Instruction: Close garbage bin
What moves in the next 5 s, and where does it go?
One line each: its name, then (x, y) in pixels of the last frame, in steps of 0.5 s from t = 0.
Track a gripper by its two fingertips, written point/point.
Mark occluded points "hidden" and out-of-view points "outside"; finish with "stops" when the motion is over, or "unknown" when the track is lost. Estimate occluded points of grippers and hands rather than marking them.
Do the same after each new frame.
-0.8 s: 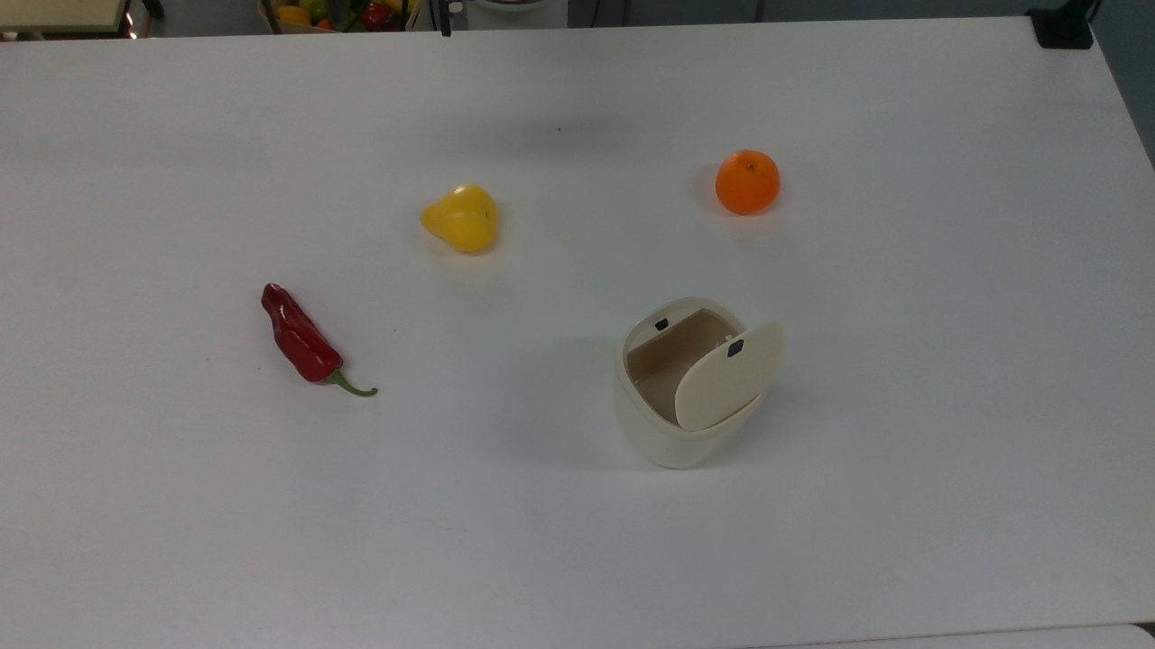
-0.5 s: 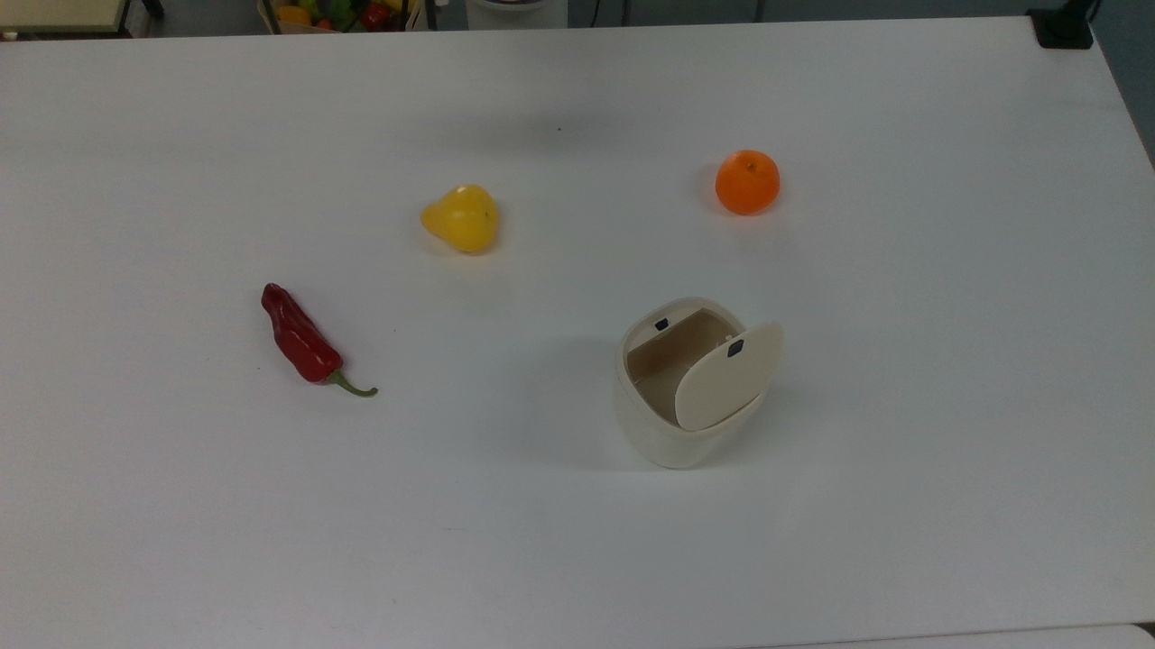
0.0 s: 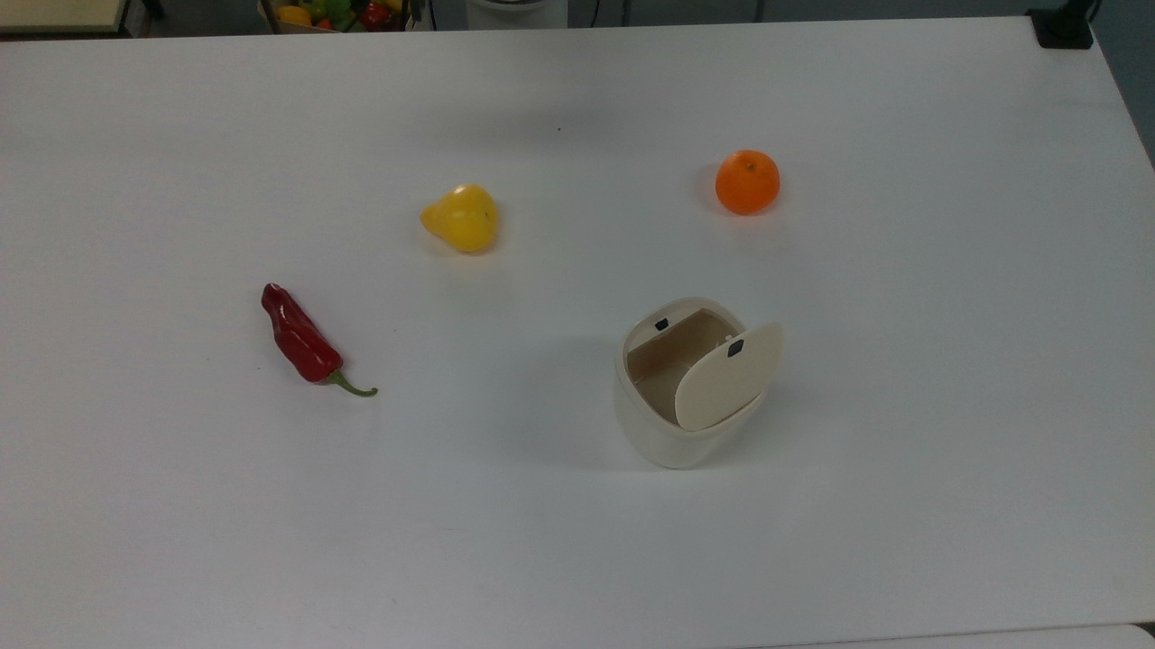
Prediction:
gripper: outside/(416, 17) (319, 1)/(416, 18) (353, 19)/(386, 24) (371, 31)/(372, 31) (375, 69)/(376, 70) (468, 178)/(469, 178) (605, 242)/(607, 241) (706, 313)/(707, 313) (749, 365)/(750, 365) (756, 369)/(757, 369) (744, 365)/(745, 365)

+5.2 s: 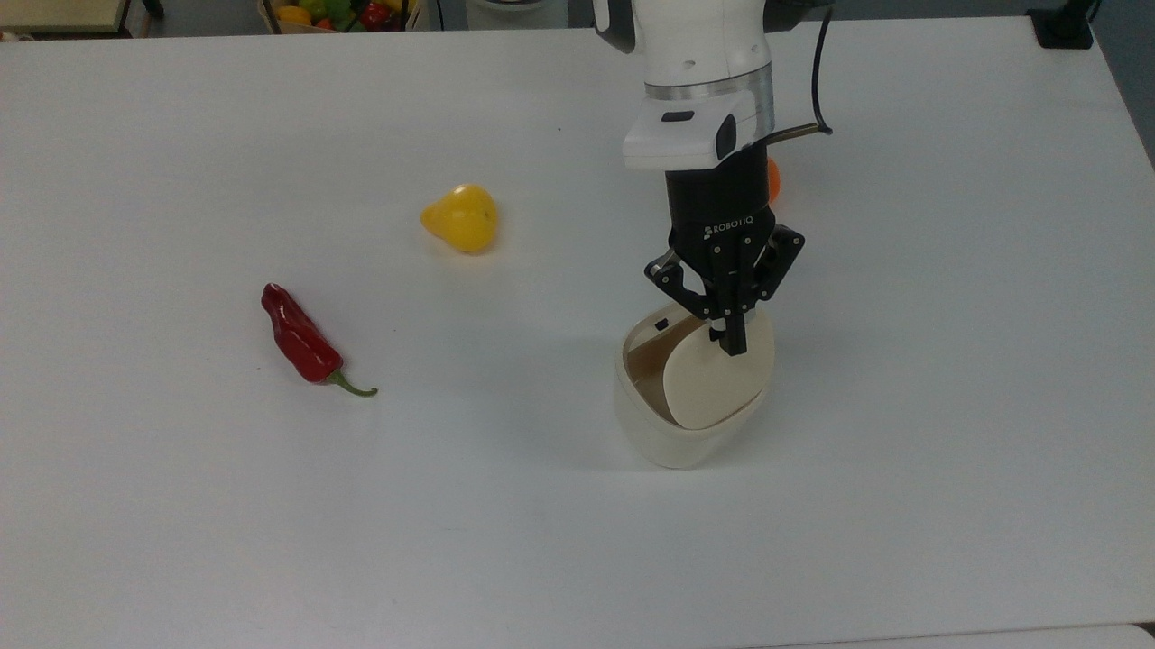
cream garbage bin lid: (718, 370) (703, 363) (696, 362) stops
gripper: (734, 354)/(735, 354) (702, 334)/(703, 334) (686, 331)/(687, 331) (676, 339)/(677, 339) (676, 340)/(677, 339) (667, 323)/(668, 322) (580, 216)/(580, 216) (478, 115)/(479, 115) (463, 67)/(465, 68) (417, 50)/(492, 68) (403, 41)/(500, 60)

